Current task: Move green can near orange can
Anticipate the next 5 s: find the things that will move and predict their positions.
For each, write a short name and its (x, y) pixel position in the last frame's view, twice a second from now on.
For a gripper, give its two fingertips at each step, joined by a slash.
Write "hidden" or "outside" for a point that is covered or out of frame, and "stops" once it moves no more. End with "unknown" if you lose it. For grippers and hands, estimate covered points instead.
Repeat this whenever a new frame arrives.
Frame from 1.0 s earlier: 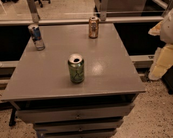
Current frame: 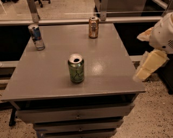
green can: (77, 68) (77, 68) (77, 68) (77, 68) (77, 68) (77, 67) (77, 64) (83, 62) (84, 61) (90, 55) (97, 47)
robot gripper: (135, 79)/(138, 37) (112, 81)/(120, 41) (89, 83)/(102, 45) (84, 81)/(96, 49) (78, 80)/(91, 53) (74, 77)/(86, 57) (74, 70)/(82, 60) (79, 68)/(87, 58) (81, 68)/(89, 57) (87, 62)/(95, 52) (94, 53)/(101, 43)

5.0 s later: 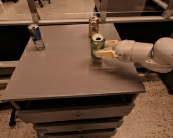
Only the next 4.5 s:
green can: (97, 47) (102, 37) (104, 32) (103, 32) (102, 32) stops
robot gripper: (94, 53)/(101, 43) (99, 43)/(106, 34) (101, 37)/(107, 29) (100, 37)/(106, 29) (99, 36)/(105, 30) (98, 36)/(104, 30) (97, 37)/(104, 31) (96, 42)/(109, 30) (97, 46)/(113, 29) (100, 48)/(116, 30)

